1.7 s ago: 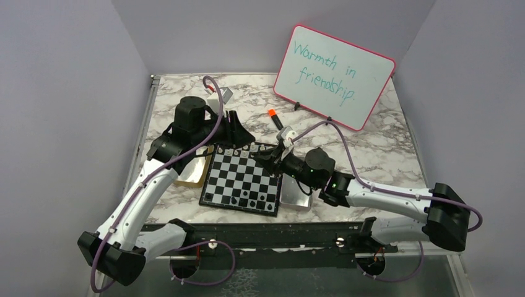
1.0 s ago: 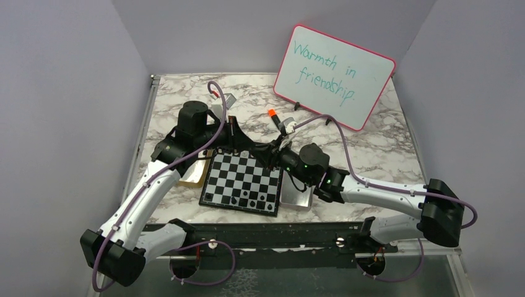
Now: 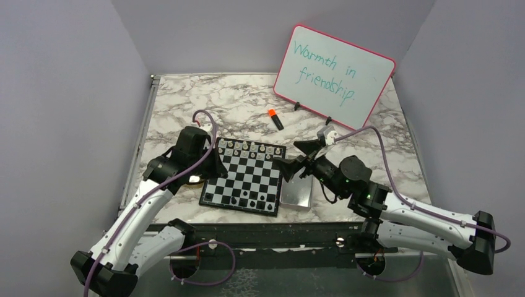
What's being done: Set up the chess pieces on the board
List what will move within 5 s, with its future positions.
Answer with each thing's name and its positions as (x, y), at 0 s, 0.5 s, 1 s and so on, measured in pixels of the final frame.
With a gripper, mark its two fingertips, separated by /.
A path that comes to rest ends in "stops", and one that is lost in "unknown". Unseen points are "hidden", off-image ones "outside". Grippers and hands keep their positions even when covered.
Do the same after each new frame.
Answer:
black chess piece: (225, 175) (221, 188) (224, 193) (225, 195) (225, 196) stops
robot's left gripper: (226, 171)/(226, 171) (219, 187)/(219, 187) (225, 191)/(225, 191) (227, 193)/(227, 193) (224, 192)/(224, 192) stops
robot's right gripper: (274, 157)/(293, 142) (287, 159)/(308, 144) (295, 159)/(316, 144) (299, 158)/(321, 143) (302, 157)/(324, 142) (304, 157)/(326, 142) stops

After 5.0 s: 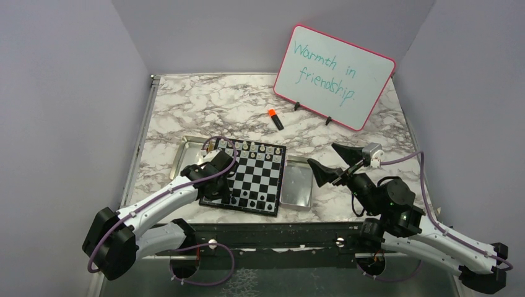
robot's left gripper: (223, 195)/(227, 194) (222, 158)/(230, 156) (187, 137)/(194, 134) (196, 143)/(201, 142) (200, 150)/(204, 149) (199, 152)/(202, 151) (198, 147)/(202, 146) (204, 151)/(209, 150) (199, 151)/(202, 150) (200, 145)/(205, 144) (204, 149)/(209, 147)
robot's right gripper: (309, 158)/(330, 143) (299, 164)/(320, 148) (294, 168)/(315, 155) (298, 162)/(320, 150) (295, 158)/(317, 144) (287, 155)/(310, 140) (286, 156)/(308, 140) stops

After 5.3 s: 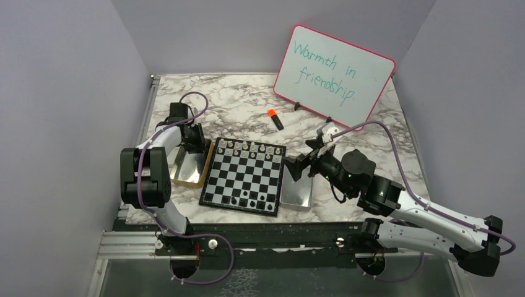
robot's left gripper: (203, 151)/(208, 150) (205, 153)/(207, 152) (204, 152)/(204, 152) (206, 142)/(206, 142) (237, 157)/(237, 157) (235, 184)/(235, 184) (237, 186)/(237, 186) (237, 190)/(237, 190) (237, 191)/(238, 191) (239, 184)/(242, 184) (216, 144)/(221, 144)
robot's right gripper: (283, 157)/(305, 141) (283, 156)/(305, 140) (283, 156)/(304, 140) (283, 156)/(305, 141) (291, 156)/(313, 142) (293, 160)/(316, 145) stops

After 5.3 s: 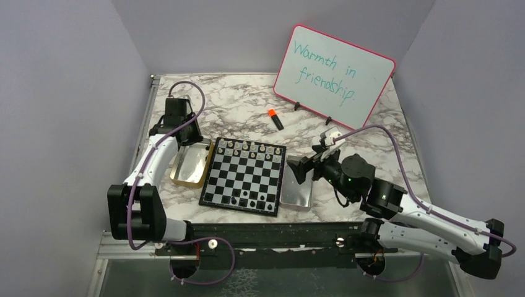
robot's left gripper: (197, 139)/(202, 138) (200, 145)/(205, 144) (202, 148)/(207, 146) (202, 148)/(206, 147) (198, 149)/(201, 148) (204, 147)/(208, 146) (200, 148)/(203, 148) (201, 143)/(205, 142) (206, 149)/(210, 148) (205, 150)/(206, 150) (201, 148)/(206, 147)
robot's right gripper: (289, 160)/(311, 146) (280, 160)/(302, 145) (283, 157)/(305, 143) (283, 157)/(305, 142) (283, 157)/(305, 142) (281, 158)/(303, 143) stops

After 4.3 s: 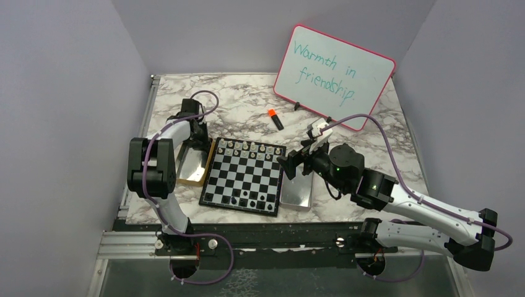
robot's left gripper: (206, 150)/(208, 149) (202, 150)/(205, 149) (204, 150)/(210, 150) (203, 156)/(209, 156) (203, 154)/(208, 154) (202, 151)/(207, 150) (202, 148)/(207, 148) (203, 147)/(205, 147) (204, 147)/(204, 147) (203, 148)/(203, 148) (199, 143)/(199, 143)

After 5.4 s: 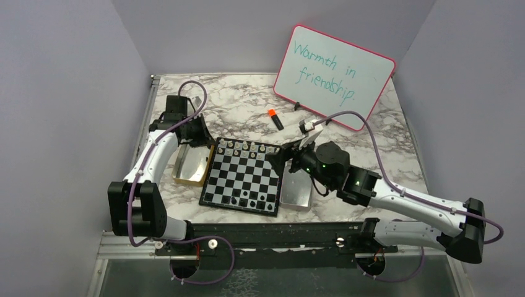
black chess piece: (212, 145) (235, 151) (239, 146) (240, 145) (240, 145) (240, 145) (244, 151) (232, 175) hidden hidden hidden
robot's left gripper: (215, 142)/(215, 142) (234, 150)/(234, 150) (237, 146)/(237, 146) (238, 145)/(238, 145) (238, 146)/(238, 145) (237, 146)/(238, 144) (222, 132)/(234, 121) (206, 88)/(223, 78) (202, 82)/(219, 72) (200, 83)/(218, 73) (202, 92)/(220, 83)
robot's right gripper: (266, 154)/(285, 144) (245, 144)/(252, 141) (241, 144)/(245, 142) (239, 145)/(242, 144) (239, 143)/(240, 143) (240, 143)/(240, 143) (245, 150)/(246, 150) (225, 171)/(226, 170) (226, 181)/(226, 181) (226, 183)/(226, 183) (230, 178)/(232, 176)

